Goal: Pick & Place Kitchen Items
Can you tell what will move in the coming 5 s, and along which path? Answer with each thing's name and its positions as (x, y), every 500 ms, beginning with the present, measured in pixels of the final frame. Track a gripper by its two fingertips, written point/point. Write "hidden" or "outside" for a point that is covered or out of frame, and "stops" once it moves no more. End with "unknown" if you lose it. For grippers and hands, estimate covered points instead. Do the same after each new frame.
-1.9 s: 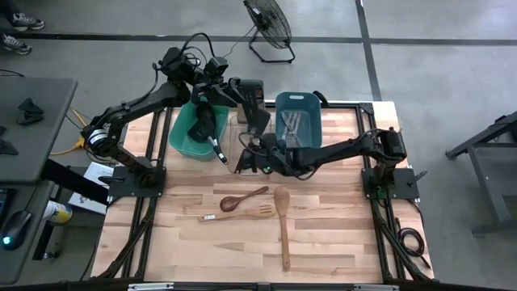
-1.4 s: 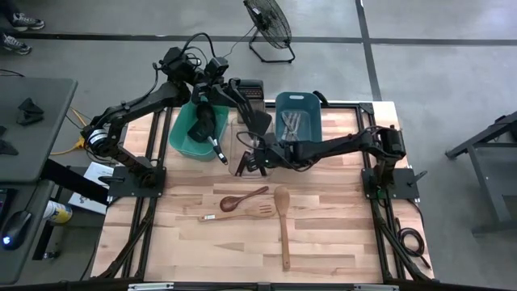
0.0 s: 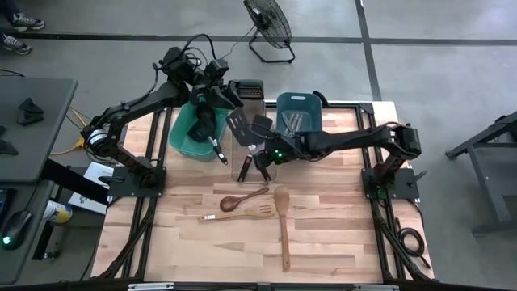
robot's left gripper: (242, 106)/(234, 108) (235, 110)/(227, 112) (230, 128)/(226, 132) (228, 160)/(228, 168) (229, 190)/(230, 199) (235, 199)/(237, 208) (241, 194)/(243, 202) (238, 194)/(241, 202) (236, 197)/(239, 205) (233, 200)/(235, 205) (232, 204)/(233, 206)
robot's right gripper: (256, 158)/(265, 156) (258, 164)/(266, 161) (278, 163)/(286, 158) (306, 157)/(315, 150) (312, 162)/(320, 155) (313, 169)/(320, 161) (314, 172)/(320, 163) stops

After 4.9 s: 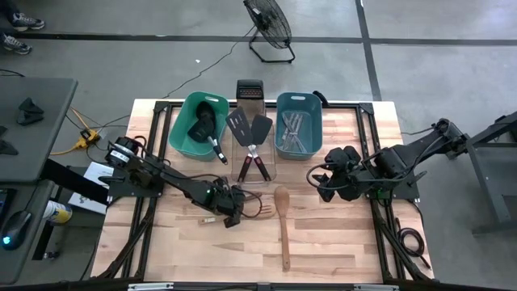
dark brown wooden spoon: (237, 203) (234, 206) (229, 209) (227, 211) (227, 211) (227, 211) (225, 211) (223, 212) (221, 212) stops
robot's left gripper: (232, 203)/(233, 205) (232, 206)/(232, 208) (230, 206)/(230, 208) (230, 210)/(230, 210) (226, 209)/(226, 210) (219, 202)/(221, 216) (218, 204)/(218, 219) (212, 205)/(212, 220) (207, 206)/(206, 219) (206, 210)/(206, 212) (208, 211)/(208, 213)

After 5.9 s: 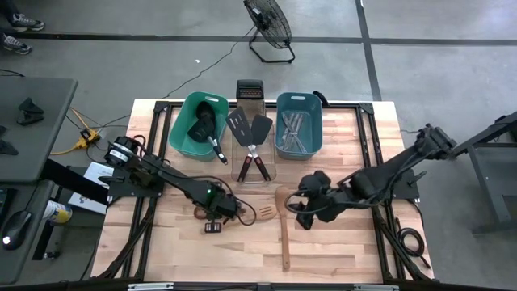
dark brown wooden spoon: (218, 213) (226, 211) (244, 202) (254, 174) (236, 140) (216, 124) (204, 118) (201, 123) (202, 130) (202, 134) (202, 134)
robot's left gripper: (217, 211)/(217, 213) (224, 210)/(224, 212) (242, 204)/(242, 206) (260, 177)/(260, 180) (243, 144)/(244, 146) (214, 110)/(215, 112) (197, 106)/(199, 107) (199, 122)/(201, 123) (199, 126)/(201, 127) (198, 125)/(204, 130) (203, 119)/(209, 125)
robot's right gripper: (290, 204)/(295, 194) (285, 210)/(289, 200) (286, 210)/(289, 198) (298, 201)/(298, 188) (298, 197)/(299, 184) (296, 184)/(298, 172) (293, 170)/(297, 159) (291, 160)/(296, 150) (290, 150)/(296, 141) (291, 144)/(298, 136) (292, 162)/(298, 156)

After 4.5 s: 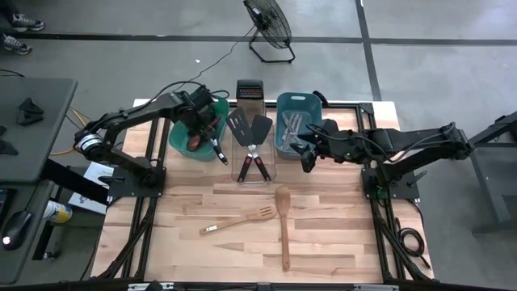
robot's left gripper: (198, 125)/(204, 130) (203, 119)/(209, 125) (218, 130)/(221, 139) (218, 138)/(219, 147) (217, 144)/(217, 154) (212, 154)/(211, 163) (210, 156)/(209, 166) stops
robot's right gripper: (291, 144)/(298, 136) (292, 162)/(298, 156) (287, 175)/(294, 171) (276, 211)/(283, 208) (275, 227)/(282, 227) (261, 242)/(267, 242) (275, 241)/(280, 241) (274, 221)/(284, 221) (278, 219)/(289, 220) stops

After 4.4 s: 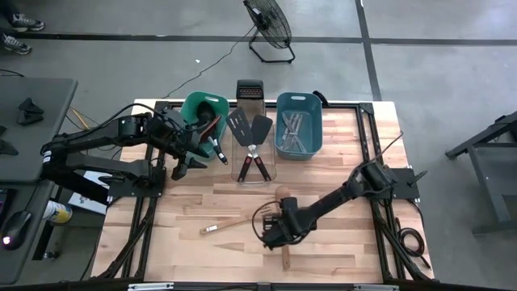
long light wooden spoon: (284, 224) (284, 224) (284, 224) (285, 225) (285, 226) (286, 230) (286, 234) (280, 227) (266, 183) (250, 158) (240, 145)
robot's left gripper: (208, 158)/(206, 167) (208, 158)/(206, 167) (208, 158)/(206, 167) (208, 158)/(206, 167) (208, 158)/(206, 167) (208, 158)/(206, 167) (208, 158)/(206, 167) (208, 158)/(207, 167) (218, 157)/(215, 165) (234, 163)/(229, 173) (244, 160)/(240, 173)
robot's right gripper: (280, 217)/(290, 217) (278, 216)/(289, 216) (280, 221)/(289, 221) (283, 222)/(288, 221) (284, 222)/(287, 222) (282, 222)/(286, 221) (283, 227)/(286, 226) (279, 227)/(282, 226) (267, 189)/(270, 188) (244, 154)/(247, 151) (240, 155)/(242, 152)

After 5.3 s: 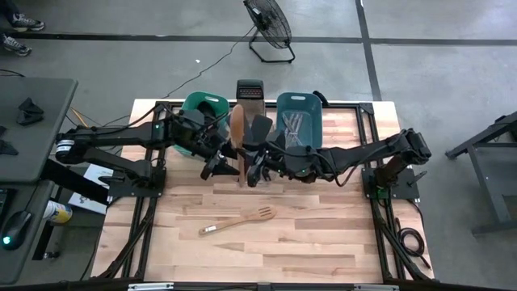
dark brown wooden spoon: (204, 133) (204, 133) (204, 133) (204, 133) (203, 133) (202, 132) (197, 128) (195, 129) (194, 131) stops
long light wooden spoon: (239, 142) (239, 140) (239, 139) (238, 139) (238, 138) (232, 128) (216, 112) (202, 109) (193, 109) (193, 114) (194, 119)
green plastic bin: (200, 126) (200, 126) (200, 126) (200, 126) (200, 126) (198, 126) (192, 124) (192, 124) (191, 125) (190, 127) (189, 129)
black serving spoon: (212, 131) (212, 131) (212, 131) (212, 131) (212, 131) (210, 130) (205, 128) (204, 130) (203, 132) (202, 135) (200, 139)
robot's left gripper: (244, 161)/(240, 174) (247, 158)/(242, 171) (246, 160)/(245, 165) (245, 162)/(244, 166) (245, 160)/(244, 164) (236, 146)/(237, 149) (219, 123)/(221, 126) (201, 109)/(204, 112) (191, 120)/(194, 122) (188, 126)/(192, 127) (185, 131)/(192, 132)
robot's right gripper: (238, 150)/(241, 147) (238, 145)/(240, 142) (238, 145)/(240, 142) (237, 147)/(239, 144) (242, 156)/(251, 145) (264, 166)/(273, 156) (272, 155)/(283, 146) (276, 144)/(288, 136) (294, 137)/(308, 131) (318, 132)/(331, 123) (336, 116)/(349, 106)

